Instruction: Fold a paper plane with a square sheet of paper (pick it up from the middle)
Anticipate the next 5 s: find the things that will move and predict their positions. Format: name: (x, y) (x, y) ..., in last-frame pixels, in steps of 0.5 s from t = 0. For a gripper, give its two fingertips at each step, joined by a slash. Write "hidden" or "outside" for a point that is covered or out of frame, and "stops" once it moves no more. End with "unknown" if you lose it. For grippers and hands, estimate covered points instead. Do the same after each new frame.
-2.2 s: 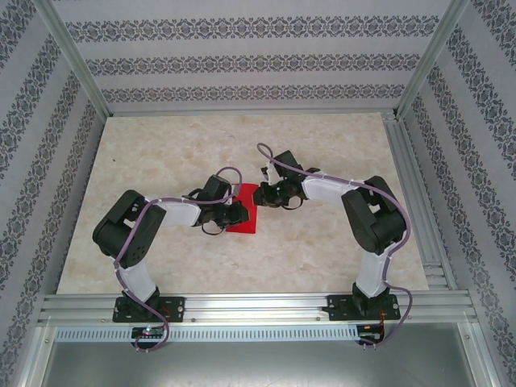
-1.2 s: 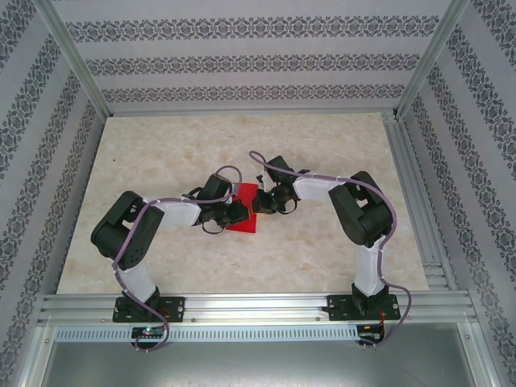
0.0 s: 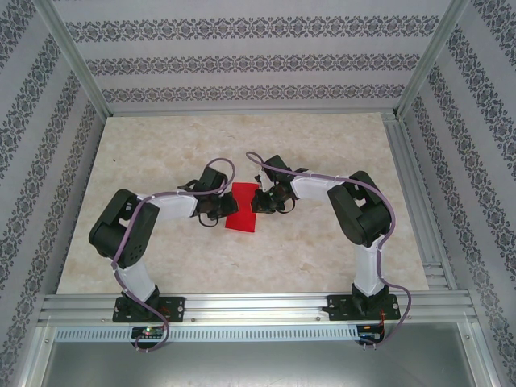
robot's right gripper: (253, 212)/(255, 212) (253, 212)/(255, 212) (253, 212)/(255, 212) (254, 211)/(257, 211) (243, 225)/(245, 225) (246, 231)/(248, 230) (242, 221)/(244, 221) (245, 226)/(247, 226) (250, 232)/(252, 232) (248, 224)/(250, 224) (245, 227)/(247, 227)

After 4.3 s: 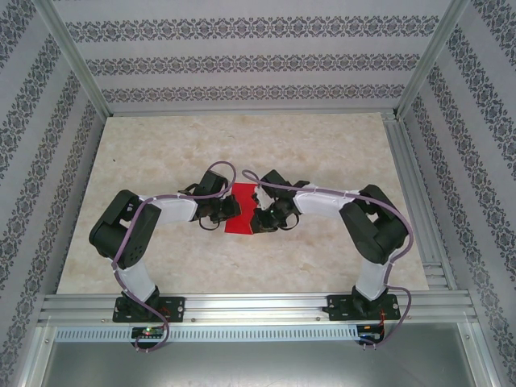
robot's right gripper: (253, 233)/(255, 233) (244, 224)/(246, 224) (250, 234)/(252, 234) (253, 224)/(256, 224) (245, 209)/(250, 209) (249, 211)/(253, 211) (250, 209)/(254, 210) (245, 206)/(248, 206) (251, 217)/(254, 217) stops

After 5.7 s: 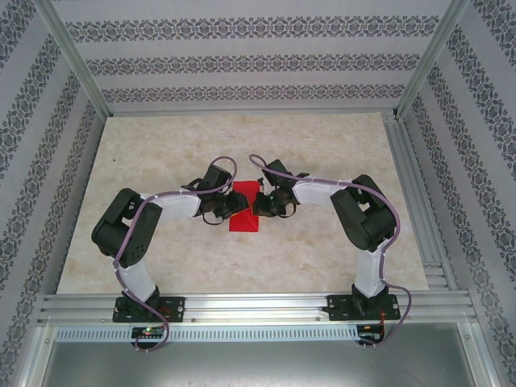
red folded paper: (245, 206) (245, 206) (245, 206) (233, 194) (220, 182) (213, 174) (229, 184) (244, 194) (248, 200) (248, 200) (246, 213)
robot's left gripper: (240, 211)/(247, 207) (241, 211)/(247, 208) (242, 210)/(245, 209) (240, 208)/(240, 207) (214, 179)/(214, 179) (226, 188)/(226, 188) (244, 203)/(248, 206) (250, 204)/(262, 210) (236, 196)/(244, 196) (240, 207)/(242, 207) (236, 223)/(240, 221)
robot's right gripper: (254, 214)/(256, 214) (255, 214)/(256, 214) (255, 214)/(257, 214) (269, 190)/(281, 194) (291, 185)/(313, 193) (309, 186)/(331, 198) (318, 186)/(339, 200) (312, 189)/(331, 203) (277, 196)/(292, 203) (261, 200)/(274, 205) (258, 212)/(269, 217)

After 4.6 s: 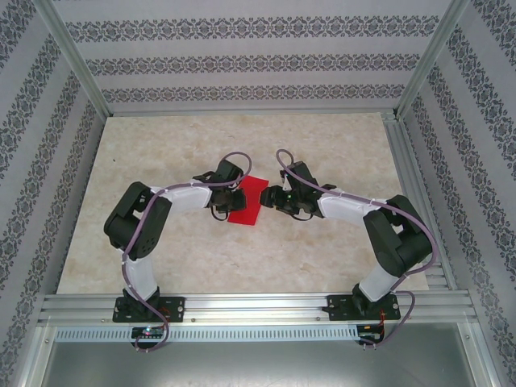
red folded paper: (248, 200) (245, 216) (245, 216) (244, 216) (246, 212) (247, 215) (247, 215) (247, 214) (246, 211) stops
robot's left gripper: (239, 207)/(242, 207) (236, 223)/(239, 222) (236, 223)/(240, 221) (236, 222)/(241, 220) (242, 206)/(247, 204) (238, 211)/(243, 210) (239, 211)/(243, 210) (237, 209)/(243, 207) (233, 206)/(237, 204) stops
robot's right gripper: (261, 201)/(273, 206) (256, 219)/(268, 224) (248, 231)/(257, 236) (251, 236)/(252, 236) (259, 231)/(259, 231) (255, 231)/(260, 233) (259, 232)/(261, 234) (262, 231)/(262, 232) (258, 228)/(258, 228) (246, 219)/(246, 220) (243, 219)/(244, 219)

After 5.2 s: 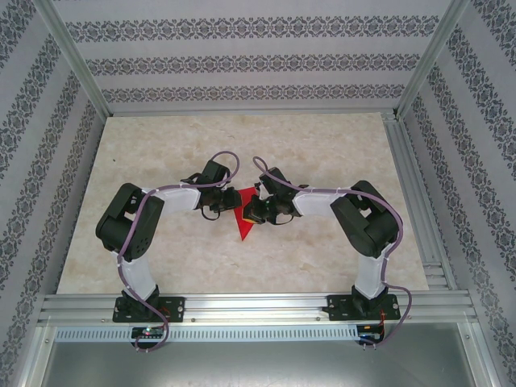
robot's left gripper: (234, 205)/(239, 204) (235, 205)/(240, 204) (235, 205)/(240, 204) (235, 205)/(240, 204) (235, 205)/(240, 204) (227, 203)/(233, 201) (227, 207)/(231, 205) (238, 217)/(239, 216) (238, 209)/(239, 209) (242, 212)/(242, 212) (240, 216)/(240, 216)

